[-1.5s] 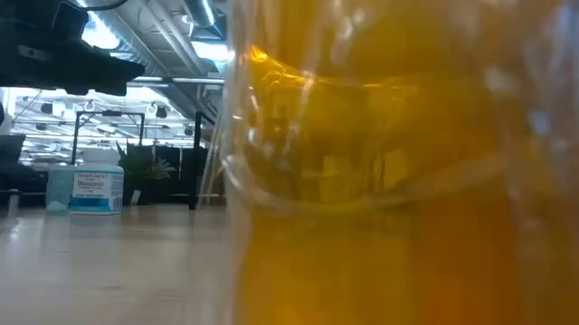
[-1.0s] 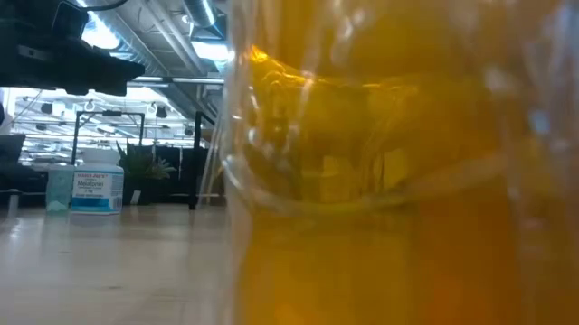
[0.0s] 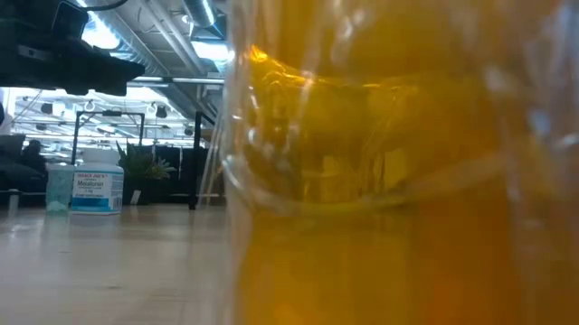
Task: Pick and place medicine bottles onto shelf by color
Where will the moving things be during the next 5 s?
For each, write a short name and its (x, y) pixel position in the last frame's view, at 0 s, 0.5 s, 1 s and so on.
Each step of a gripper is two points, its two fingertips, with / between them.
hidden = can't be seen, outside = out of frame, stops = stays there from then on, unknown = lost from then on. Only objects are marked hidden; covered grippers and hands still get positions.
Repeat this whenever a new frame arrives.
left black gripper: (143, 69)/(143, 71) (143, 69)/(143, 71) (143, 69)/(143, 71) (140, 35)/(140, 38) (138, 2)/(138, 5) (143, 36)/(144, 38) (129, 57)/(137, 53) (110, 66)/(134, 54) (114, 81)/(134, 67) (118, 79)/(136, 66) (123, 83)/(136, 73)

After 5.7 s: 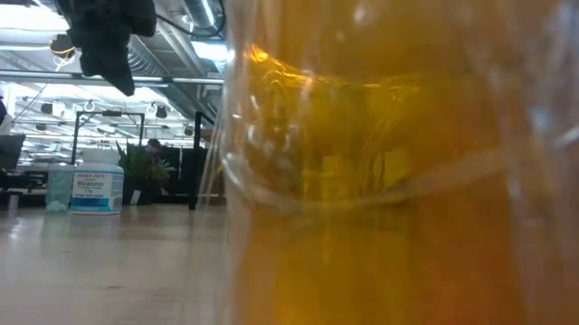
white melatonin bottle with blue label: (98, 182) (98, 182) (98, 182) (98, 182) (98, 182) (99, 182) (100, 182) (117, 163) (160, 115) hidden hidden
left black gripper: (130, 94)/(132, 89) (122, 112)/(116, 107) (117, 133)/(101, 128) (106, 151)/(100, 147) (95, 163)/(106, 162) (96, 168)/(105, 166) (96, 172)/(104, 171) (114, 155)/(120, 155) (157, 105)/(158, 108) outside outside

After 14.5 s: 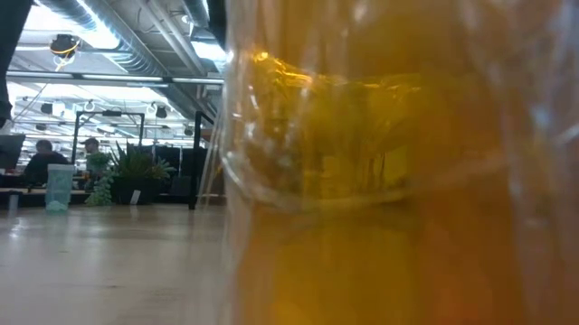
left black gripper: outside outside outside (129, 10)/(131, 8) (120, 24)/(122, 22) (131, 17)/(132, 14) (131, 16)/(133, 14) (131, 16)/(133, 14) (131, 17)/(132, 14) stops

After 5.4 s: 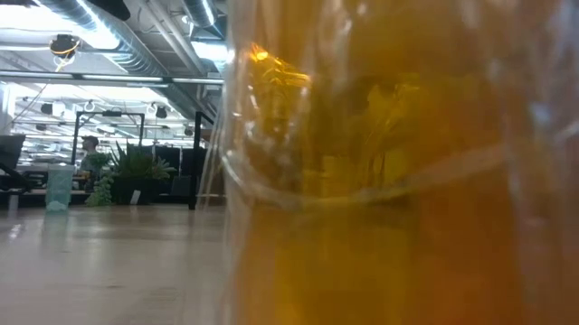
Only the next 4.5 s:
left black gripper: (127, 19)/(128, 16) (127, 19)/(128, 16) (127, 19)/(128, 16) (127, 19)/(128, 16) (127, 19)/(128, 16) (127, 19)/(128, 16) (131, 33)/(133, 31) (139, 30)/(141, 27) (148, 27)/(150, 23) (149, 26)/(151, 22)

